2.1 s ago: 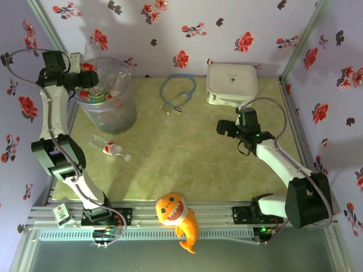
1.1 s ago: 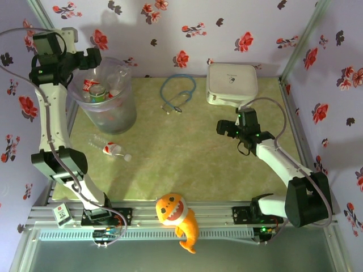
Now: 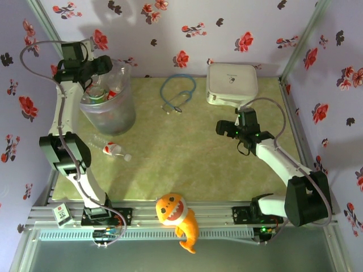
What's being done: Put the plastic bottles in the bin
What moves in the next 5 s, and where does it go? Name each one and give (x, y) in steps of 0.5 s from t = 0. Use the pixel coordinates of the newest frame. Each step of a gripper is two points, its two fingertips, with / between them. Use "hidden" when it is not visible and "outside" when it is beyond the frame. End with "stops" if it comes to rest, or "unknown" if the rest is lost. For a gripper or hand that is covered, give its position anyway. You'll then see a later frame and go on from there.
clear water bottle with red and white label: (109, 147) (109, 147) (109, 147) (109, 147) (108, 148) (106, 152) (98, 150) (89, 147) (80, 143) (47, 105) (60, 54)
robot's left gripper: (95, 66)/(107, 62) (74, 51)/(95, 44) (70, 124)/(83, 106) (92, 158)/(103, 140) (100, 159)/(112, 142) (102, 162)/(113, 146) (95, 169)/(106, 152) (94, 165)/(102, 153) (79, 153)/(87, 142) (46, 112)/(56, 101) (54, 57)/(68, 54)

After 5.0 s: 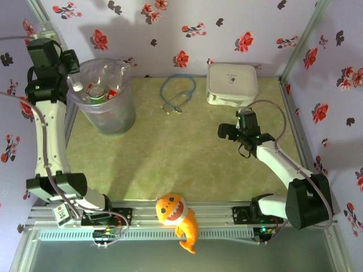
clear water bottle with red and white label: (60, 54) (75, 49) (80, 65) (80, 75) (79, 78) (79, 78) (85, 79) stops
robot's left gripper: (54, 58)/(68, 55) (69, 49)/(81, 51) (75, 61)/(86, 63) (70, 78)/(94, 78) (61, 57)/(88, 57) (61, 65)/(79, 60) (78, 70)/(92, 66) (82, 72)/(101, 68) (75, 63)/(97, 60) (91, 90)/(115, 88) (104, 130)/(127, 129)
robot's right gripper: (223, 129)/(242, 132) (223, 129)/(243, 132) (224, 129)/(243, 132) (224, 129)/(243, 132) (224, 129)/(243, 132) (224, 129)/(243, 132) (224, 130)/(243, 132) (223, 129)/(243, 132) (223, 129)/(243, 132) (225, 126)/(244, 128) (234, 121)/(255, 122)

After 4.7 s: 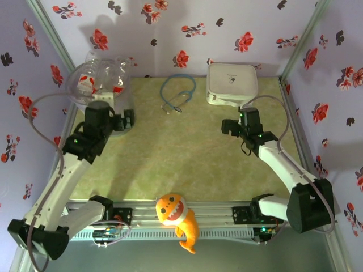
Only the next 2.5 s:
robot's left gripper: (103, 111)/(127, 110) (99, 137)/(121, 134) (88, 145)/(108, 139) (89, 138)/(109, 132) (90, 132)/(109, 126) (94, 130)/(114, 126)
robot's right gripper: (227, 124)/(247, 125) (239, 124)/(260, 126) (242, 128)/(262, 130) (245, 123)/(265, 127) (249, 123)/(269, 128) (248, 124)/(268, 129)

